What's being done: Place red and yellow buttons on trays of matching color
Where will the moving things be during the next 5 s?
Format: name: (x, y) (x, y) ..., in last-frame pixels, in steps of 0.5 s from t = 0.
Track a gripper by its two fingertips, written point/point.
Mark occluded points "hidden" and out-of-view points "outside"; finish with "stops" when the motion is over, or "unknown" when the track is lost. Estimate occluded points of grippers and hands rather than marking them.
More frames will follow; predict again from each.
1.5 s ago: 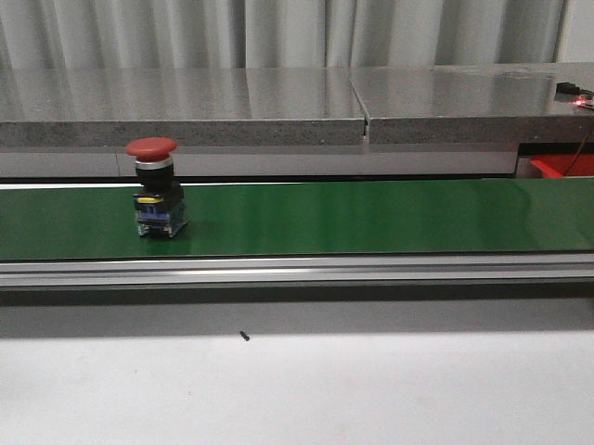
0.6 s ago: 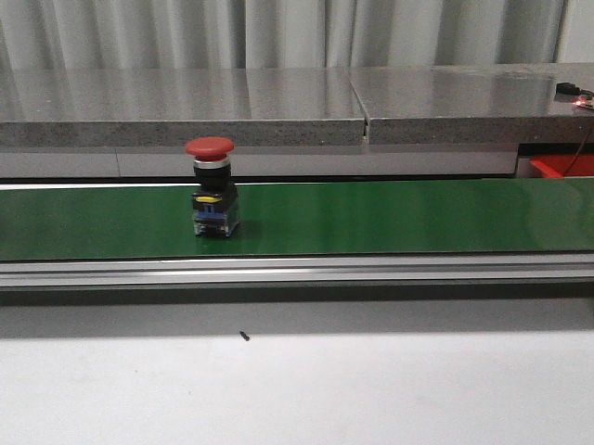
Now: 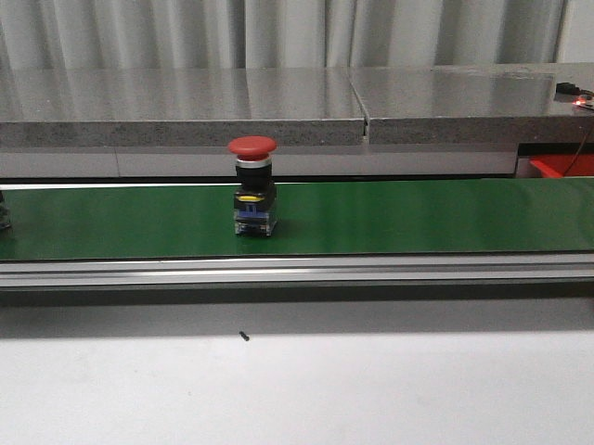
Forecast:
red push button: (254, 186) (290, 186) (326, 185) (361, 184) (396, 183) (431, 183) (468, 183) (518, 155) hidden hidden hidden
red push button: (2, 210) (23, 201) (44, 192) (75, 190) (109, 189) (143, 188) (179, 188) (213, 187) (247, 186) (281, 185) (316, 184)
robot's right gripper: outside outside outside outside outside (477, 70)/(547, 83) (444, 141)/(514, 155) (462, 158)/(501, 164) outside outside outside

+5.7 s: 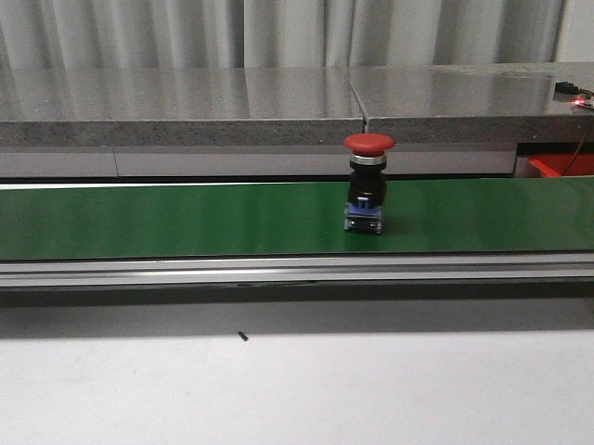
red push button: (368, 184) (403, 183) (440, 182) (476, 182) (503, 180) (572, 130) hidden hidden hidden hidden hidden
robot's right gripper: outside outside (538, 103)/outside (503, 144)/(560, 153) (475, 160)/(522, 167) (532, 112)/(568, 118) outside outside outside outside outside

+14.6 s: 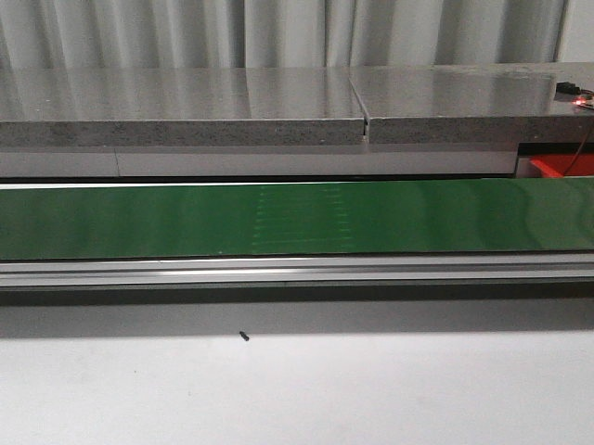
yellow push button: hidden hidden hidden (4, 208) (17, 193) (47, 191) (80, 191) (115, 190) (151, 190) (188, 189) (224, 188)

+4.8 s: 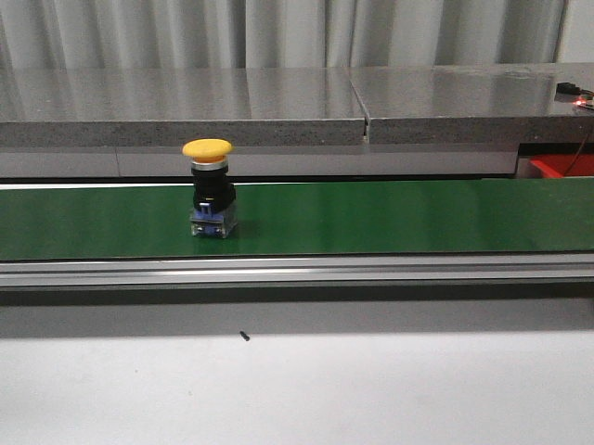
yellow push button: (211, 188) (244, 188) (277, 187) (313, 187) (346, 186) (385, 185) (424, 184) (463, 183) (500, 182) (512, 167) hidden
yellow push button: hidden hidden hidden (5, 197) (16, 195) (49, 193) (86, 192) (124, 192) (161, 190) (196, 190) (233, 189)
robot's right gripper: outside outside outside outside outside outside outside (562, 67)/outside (465, 126)/(539, 134) (475, 152)/(516, 155) (556, 105)/outside

